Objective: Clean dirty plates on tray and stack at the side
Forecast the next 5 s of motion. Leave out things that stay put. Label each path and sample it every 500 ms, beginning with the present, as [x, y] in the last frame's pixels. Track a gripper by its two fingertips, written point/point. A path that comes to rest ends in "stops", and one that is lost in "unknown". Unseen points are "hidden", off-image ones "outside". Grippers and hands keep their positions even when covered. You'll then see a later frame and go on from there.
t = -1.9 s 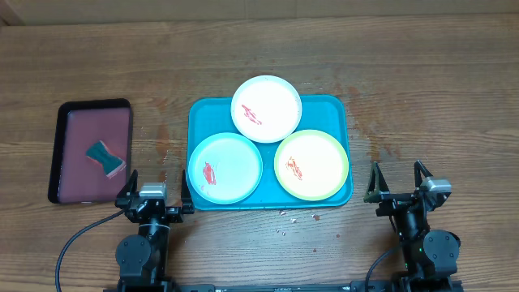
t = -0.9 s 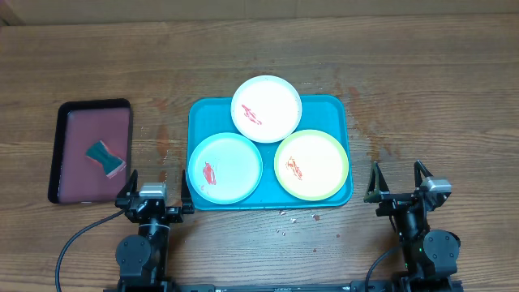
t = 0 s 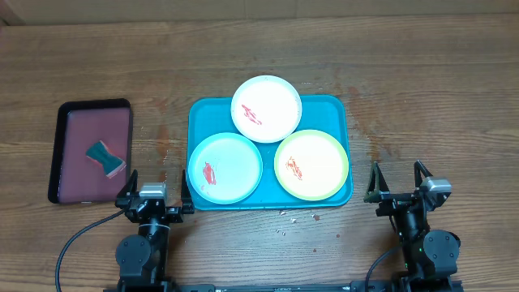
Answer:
robot's left gripper: [138, 171]/[182, 171] [147, 156]/[196, 170] [123, 138]/[178, 146] [123, 109]/[172, 104] [62, 163]/[92, 126] [80, 165]/[105, 134] [92, 167]/[111, 144] [100, 157]/[102, 155] [105, 176]/[116, 163] [89, 165]/[102, 150] [103, 171]/[113, 158]

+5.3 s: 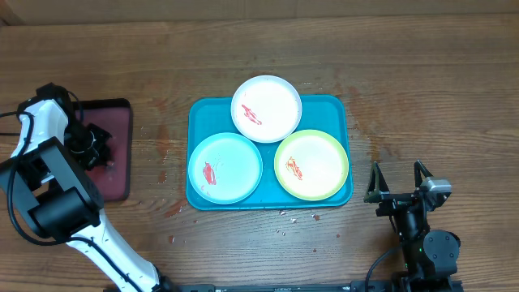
robot's left gripper: [107, 163]/[108, 161] [82, 163]/[105, 134] [84, 162]/[98, 145] [105, 166]/[106, 166] [83, 160]/[101, 138] [75, 161]/[100, 134] [83, 159]/[96, 144] [105, 166]/[108, 164] [87, 160]/[104, 139] [77, 156]/[101, 129] [82, 158]/[97, 142]

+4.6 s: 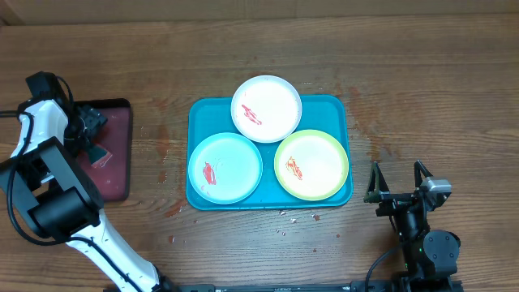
green and pink sponge: [93, 150] [94, 152] [96, 157] [91, 151] [86, 146] [83, 142] [86, 144] [88, 146] [88, 138] [166, 131] [226, 159]
robot's left gripper: [77, 154]/[99, 127] [82, 169]/[106, 142] [104, 162]/[106, 160] [90, 163]/[110, 139] [93, 157]/[93, 157] [82, 137]/[82, 137] [102, 155]/[102, 155] [72, 131]/[72, 131] [91, 147]/[91, 147] [174, 127]/[174, 127] [228, 157]/[228, 157]

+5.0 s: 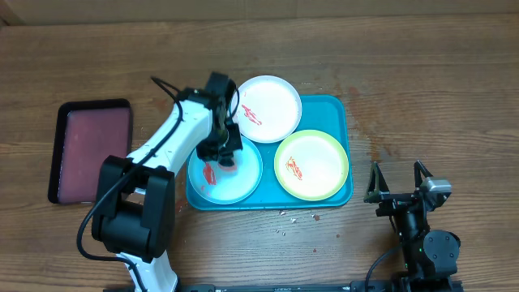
robot's left gripper: [228, 157]/[228, 157] [221, 170]/[241, 165] [162, 114]/[201, 98] [148, 123]/[186, 104] [149, 123]/[187, 104] [150, 123]/[188, 104] [150, 124]/[188, 105] [150, 124]/[188, 106] [164, 122]/[188, 111] [208, 146]/[218, 143] [216, 159]/[227, 156]
robot's right gripper: [375, 164]/[416, 162] [375, 164]/[416, 162] [375, 164]/[416, 162] [397, 177]/[444, 156] [399, 115]/[458, 93] [300, 93]/[314, 92] [266, 132]/[273, 132] [257, 156]/[267, 155] [260, 162]/[267, 161] stops

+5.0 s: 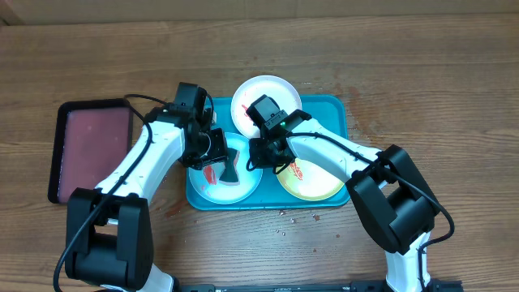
green and pink sponge: [230, 165] [230, 166] [230, 166] [225, 168] [221, 170] [220, 168] [218, 167] [207, 175] hidden [105, 139] [102, 140]
light blue plate: [225, 168] [225, 168] [225, 168] [225, 168] [225, 168] [225, 168] [225, 167] [225, 168] [230, 158] [226, 122] [228, 122]
robot's left gripper: [216, 159]/[227, 156] [228, 164]/[236, 163] [221, 164]/[232, 162] [224, 168]/[234, 166] [220, 166]/[220, 166] [192, 172]/[192, 172] [220, 165]/[220, 165] [187, 172]/[187, 172] [161, 118]/[162, 118] [84, 137]/[84, 137] [89, 137]/[89, 136]
robot's right gripper: [261, 161]/[264, 161] [261, 161]/[264, 161] [261, 162]/[264, 161] [261, 161]/[264, 161] [261, 162]/[264, 161] [260, 162]/[264, 162] [261, 162]/[264, 162] [261, 163]/[263, 163] [267, 151]/[267, 151] [251, 105]/[251, 105] [245, 95]/[245, 95]

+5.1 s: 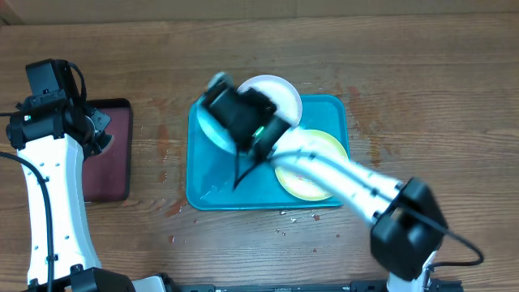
green and pink sponge: [102, 140] [105, 141] [107, 141] [109, 140] [109, 140] [109, 140] [119, 137] [167, 132] [214, 130] [219, 129] [224, 128]
light blue plate: [229, 122] [369, 96] [382, 102] [391, 106] stops
white plate: [266, 109] [266, 109] [266, 109] [265, 109] [245, 120] [234, 124] [231, 131] [231, 136] stops
robot's left gripper: [89, 137]/[89, 136] [92, 135]/[92, 135] [94, 135]/[94, 135] [95, 134]/[95, 133] [95, 133]/[95, 133] [95, 133]/[95, 133] [99, 132]/[100, 131] [158, 122]/[159, 122] [218, 120]/[218, 120] [227, 131]/[227, 131] [209, 122]/[210, 122]
robot's right gripper: [258, 100]/[258, 100] [404, 110]/[404, 110] [386, 97]/[403, 107] [281, 100]/[300, 96] [270, 130]/[283, 126] [255, 114]/[273, 108] [260, 121]/[263, 120] [257, 130]/[265, 128] [261, 126]/[262, 126] stops

